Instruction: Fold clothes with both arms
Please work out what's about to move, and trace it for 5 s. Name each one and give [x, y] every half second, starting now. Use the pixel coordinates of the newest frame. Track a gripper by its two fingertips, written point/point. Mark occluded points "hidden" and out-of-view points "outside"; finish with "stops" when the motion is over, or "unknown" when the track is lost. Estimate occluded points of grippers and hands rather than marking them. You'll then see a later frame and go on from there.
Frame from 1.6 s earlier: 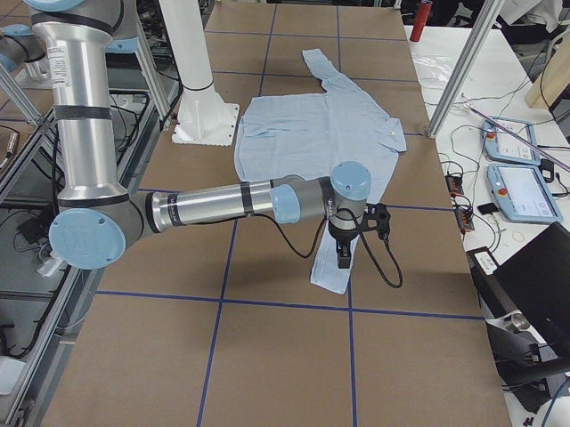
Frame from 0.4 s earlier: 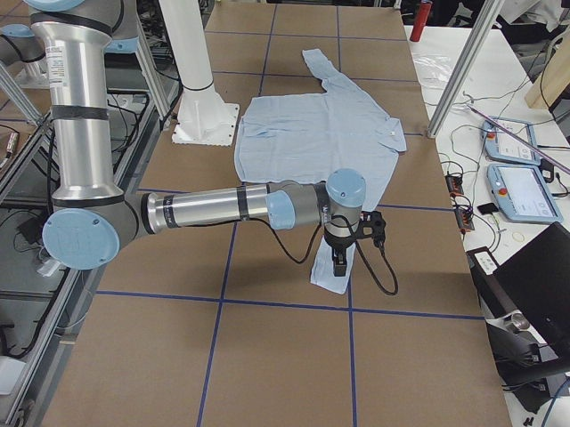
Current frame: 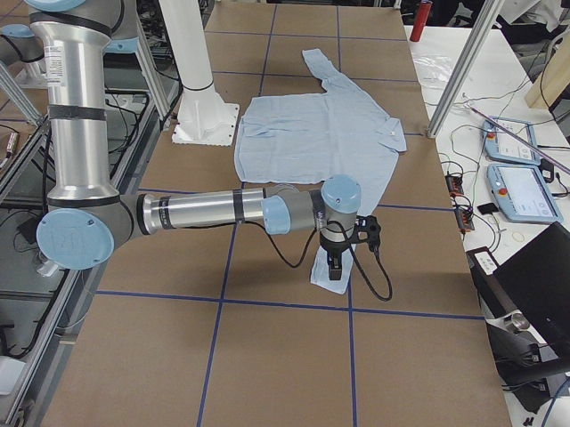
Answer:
robot's right gripper: [331, 247]/[333, 276] [327, 245]/[330, 273] [328, 252]/[332, 279] [337, 267]/[341, 294] [343, 269]/[342, 294] [344, 268]/[341, 291] [342, 274]/[339, 295] [341, 279]/[338, 296] [342, 281]/[341, 288] [347, 275]/[347, 275] [354, 229]/[354, 229]

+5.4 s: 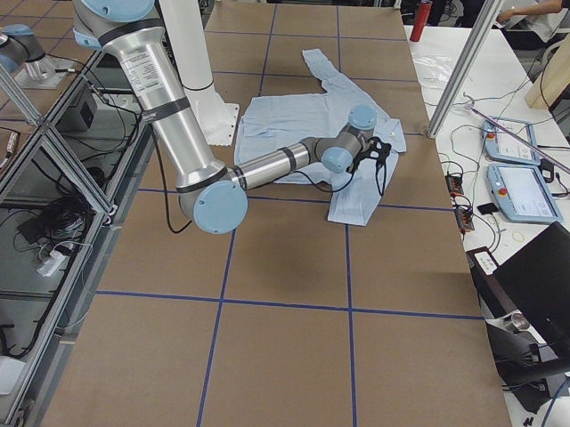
robot's left gripper: outside outside outside outside outside/[329, 6] [330, 16]/[328, 21] [325, 32]/[324, 37] [319, 44]/[318, 49] [317, 47]/[316, 52] [316, 49]/[315, 54] [316, 52]/[316, 53]
robot's right gripper: [355, 169]/[355, 170] [361, 119]/[360, 120] [358, 98]/[358, 98] [356, 95]/[354, 97] [356, 85]/[348, 98] [351, 84]/[339, 99] [340, 92]/[329, 109] [340, 95]/[328, 111] stops

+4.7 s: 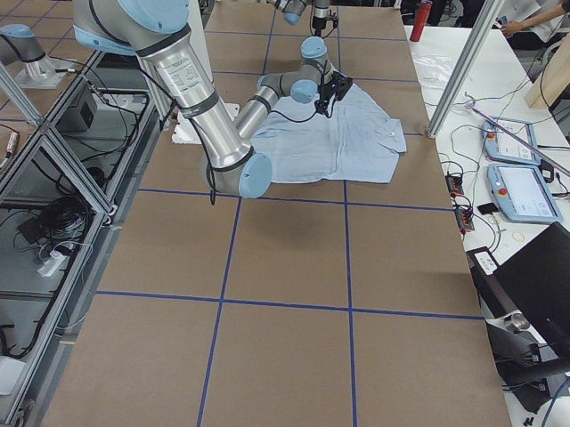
robot's left gripper: [316, 50]/[315, 54] [318, 52]/[318, 52] [329, 54]/[330, 54] [335, 82]/[336, 82] [349, 109]/[349, 109] [347, 119]/[348, 119] [332, 103]/[339, 102] [314, 79]/[320, 76] stops
robot's right gripper: [339, 98]/[327, 115] [339, 98]/[327, 114] [342, 108]/[330, 125] [348, 132]/[339, 150] [353, 156]/[346, 174] [349, 168]/[343, 187] [331, 158]/[322, 177] [295, 158]/[282, 174] [269, 165]/[255, 180] [257, 171]/[243, 185] [251, 176]/[243, 183]

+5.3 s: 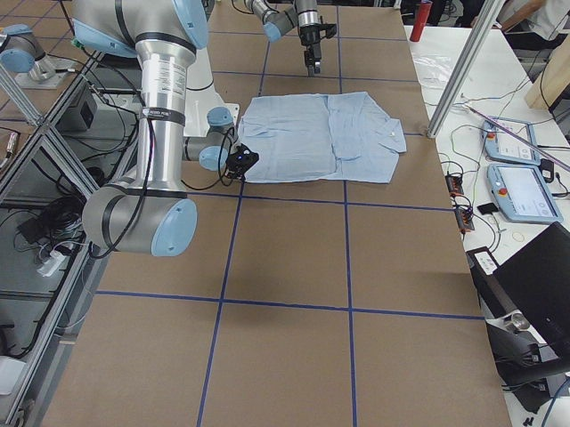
light blue shirt: [318, 139] [318, 138] [318, 137] [318, 136] [318, 136] [318, 136] [318, 135] [318, 133] [319, 131] [326, 131] [336, 133]
robot's left gripper: [312, 78]/[317, 75] [287, 88]/[292, 88] [258, 86]/[262, 92] [252, 94]/[255, 101] [252, 97]/[254, 102] [253, 98]/[253, 99] [254, 94]/[254, 94] [251, 88]/[251, 88] [252, 63]/[252, 63] [288, 61]/[288, 61] [326, 63]/[326, 63]
robot's right gripper: [243, 180]/[243, 180] [239, 174]/[239, 174] [235, 170]/[235, 170] [234, 170]/[234, 170] [234, 170]/[234, 170] [235, 170]/[234, 170] [235, 170]/[235, 170] [233, 163]/[233, 163] [246, 140]/[246, 140] [292, 136]/[292, 136] [332, 139]/[332, 139]

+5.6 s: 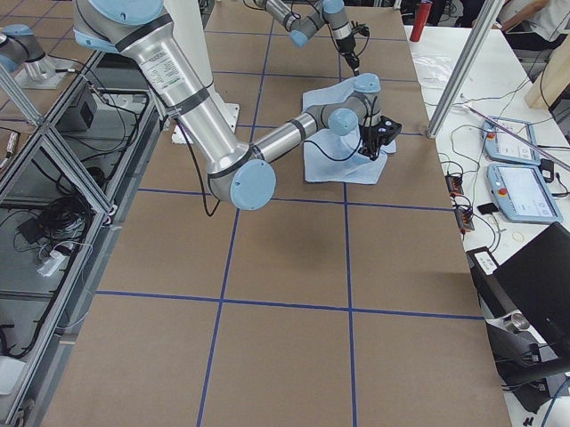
light blue shirt: [347, 134] [348, 137] [348, 138] [348, 138] [348, 138] [348, 138] [346, 138] [342, 139] [339, 140] [305, 145] [287, 147]
robot's left gripper: [357, 76]/[357, 76] [367, 90]/[368, 90] [368, 90]/[369, 91] [367, 85]/[370, 89] [365, 81]/[368, 85] [365, 80]/[368, 83] [364, 79]/[367, 83] [364, 79]/[367, 83] [363, 79]/[367, 82] [354, 72]/[357, 75] [334, 70]/[337, 71]
robot's right gripper: [373, 160]/[373, 160] [385, 170]/[385, 170] [388, 172]/[387, 173] [387, 157]/[378, 168] [349, 160]/[335, 176] [332, 169]/[318, 184] [325, 177]/[316, 186] [312, 182]/[312, 182] [292, 169]/[292, 169] [240, 150]/[239, 150] [213, 146]/[208, 151]

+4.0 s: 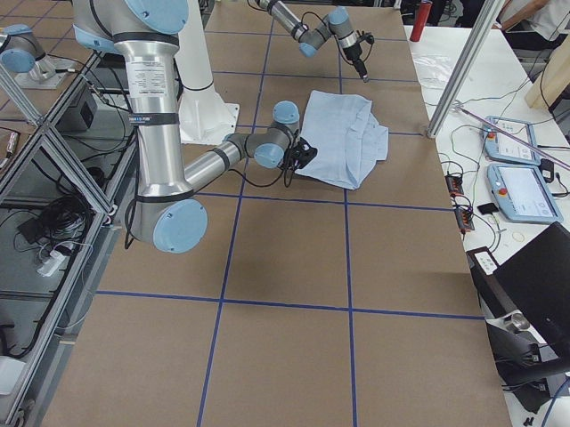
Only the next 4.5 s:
light blue shirt: [339, 140] [304, 145] [287, 147] [285, 147] [285, 147] [291, 144] [304, 138] [317, 131] [323, 128] [323, 129]
robot's left gripper: [363, 79]/[367, 82] [354, 72]/[356, 75] [334, 70]/[337, 71] [308, 88]/[313, 89] [298, 99]/[303, 102] [298, 102]/[302, 104] [313, 102]/[313, 102] [360, 98]/[360, 98] [373, 94]/[376, 95] [353, 78]/[358, 79]
robot's right gripper: [292, 168]/[292, 169] [238, 150]/[238, 150] [214, 146]/[208, 151] [243, 140]/[227, 153] [255, 139]/[239, 152] [255, 139]/[239, 152] [256, 139]/[240, 152] [256, 138]/[240, 152] [267, 132]/[252, 146] [272, 128]/[263, 145]

